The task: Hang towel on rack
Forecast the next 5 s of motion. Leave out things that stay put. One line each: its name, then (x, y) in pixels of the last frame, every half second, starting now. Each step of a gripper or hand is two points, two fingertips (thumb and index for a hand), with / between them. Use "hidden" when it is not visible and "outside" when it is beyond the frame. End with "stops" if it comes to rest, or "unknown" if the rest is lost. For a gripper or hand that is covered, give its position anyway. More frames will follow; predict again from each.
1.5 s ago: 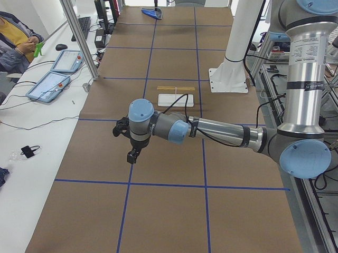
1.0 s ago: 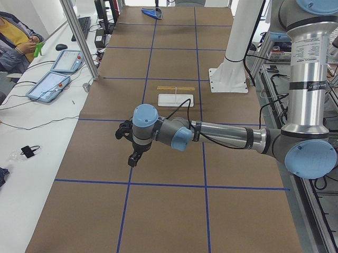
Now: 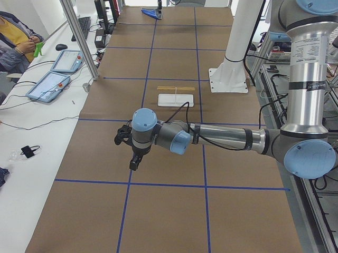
blue towel: (152, 14) (152, 14) (152, 14) (152, 14) (152, 14) (152, 14) (152, 14) (151, 15) (148, 18) (147, 22) (147, 29)
robot's left gripper: (135, 167)/(144, 152) (135, 168)/(144, 152) (135, 168)/(143, 152) (134, 167)/(143, 151) (135, 167)/(143, 151) (135, 167)/(143, 151) (135, 167)/(143, 151) (134, 166)/(143, 151) (133, 164)/(141, 148) (124, 144)/(129, 127) (122, 128)/(125, 111)
robot's right gripper: (159, 14)/(158, 10) (159, 17)/(159, 13) (158, 19)/(159, 14) (155, 19)/(157, 15) (154, 21)/(156, 17) (155, 21)/(157, 17) (156, 20)/(157, 17) (155, 19)/(155, 19) (149, 16)/(149, 16) (145, 9)/(145, 9) (145, 13)/(145, 13)

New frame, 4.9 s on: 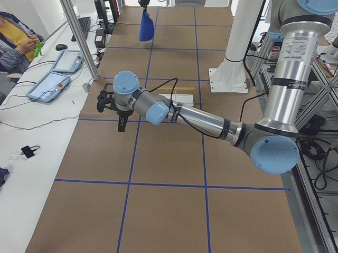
blue towel: (147, 28) (149, 35) (150, 43) (152, 50) (152, 51) (153, 52) (152, 50) (151, 48) (149, 47) (147, 47) (145, 48)
human hand on the left: (32, 41)/(36, 45) (22, 32)/(24, 33) (13, 22)/(13, 21) (4, 12)/(1, 9) (18, 26)/(19, 25) (32, 39)/(36, 42) (31, 39)/(36, 43) stops
robot's left gripper: (122, 129)/(125, 112) (124, 118)/(126, 101) (134, 97)/(134, 81) (142, 90)/(140, 75) (151, 78)/(144, 65) (154, 72)/(144, 60) (156, 69)/(146, 58) (158, 67)/(148, 56) (157, 63)/(145, 54) (152, 59)/(139, 52) (152, 57)/(139, 50)
robot's right gripper: (145, 13)/(145, 13) (149, 21)/(149, 21) (151, 26)/(151, 26) (150, 33)/(150, 33) (149, 35)/(149, 35) (148, 36)/(148, 36) (149, 34)/(149, 34) (148, 32)/(148, 32) (143, 31)/(143, 31) stops

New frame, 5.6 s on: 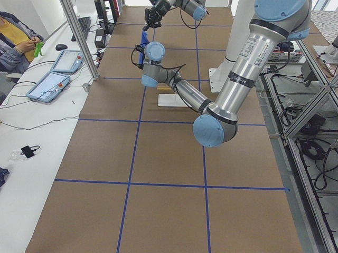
blue towel: (144, 49) (144, 49) (146, 49) (148, 49) (150, 50) hidden hidden (172, 78) (176, 84) (176, 86) (175, 89)
robot's left gripper: (154, 55)/(140, 50) (154, 54)/(140, 50) (153, 54)/(141, 50) (148, 54)/(147, 54) (149, 54)/(149, 54) (150, 52)/(150, 52) (164, 54)/(164, 53) (170, 67)/(170, 66) (176, 77)/(176, 77) (177, 81)/(177, 81) (177, 85)/(177, 85)
robot's right gripper: (143, 31)/(143, 31) (143, 33)/(143, 33) (145, 34)/(145, 34) (146, 33)/(147, 34) (146, 31)/(149, 35) (150, 23)/(157, 34) (153, 26)/(159, 35) (151, 30)/(157, 36) (149, 30)/(155, 35) (147, 30)/(153, 34) (145, 30)/(151, 33)

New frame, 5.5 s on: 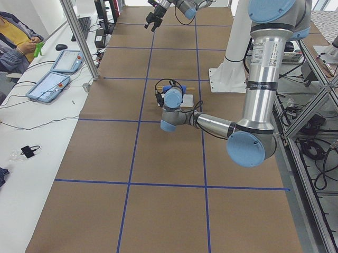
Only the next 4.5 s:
robot's left gripper: (178, 94)/(175, 87) (175, 103)/(168, 89) (150, 114)/(147, 98) (127, 137)/(128, 119) (117, 161)/(122, 143) (121, 171)/(127, 154) (135, 163)/(141, 146) (140, 163)/(145, 146) (139, 163)/(144, 145) (137, 161)/(143, 144)
robot's right gripper: (145, 29)/(151, 32) (144, 26)/(150, 29) (143, 21)/(149, 23) (145, 14)/(149, 13) (150, 8)/(153, 6) (155, 5)/(155, 1) (159, 3)/outside (159, 1)/outside (159, 2)/outside (159, 4)/outside

